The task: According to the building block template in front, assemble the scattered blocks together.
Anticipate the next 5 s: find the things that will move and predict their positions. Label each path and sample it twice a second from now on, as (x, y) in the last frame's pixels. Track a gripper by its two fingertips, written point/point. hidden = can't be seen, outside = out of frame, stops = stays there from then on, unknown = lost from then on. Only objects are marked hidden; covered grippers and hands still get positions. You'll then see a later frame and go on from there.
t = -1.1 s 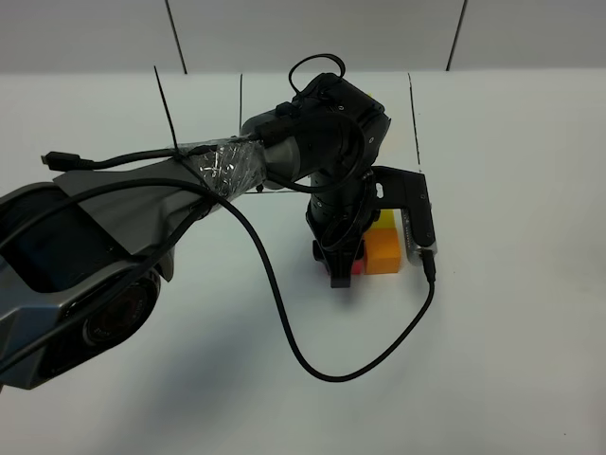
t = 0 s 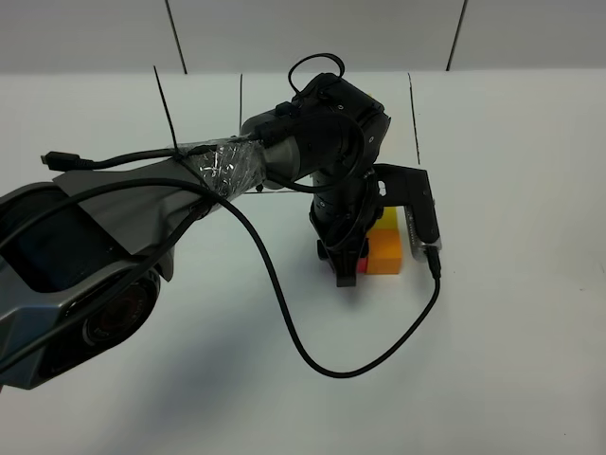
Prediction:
black gripper: (347, 282)/(347, 242) (345, 277)/(347, 237) (343, 272)/(346, 232) (352, 249)/(352, 212) (269, 141)/(261, 115) outside outside outside outside outside outside

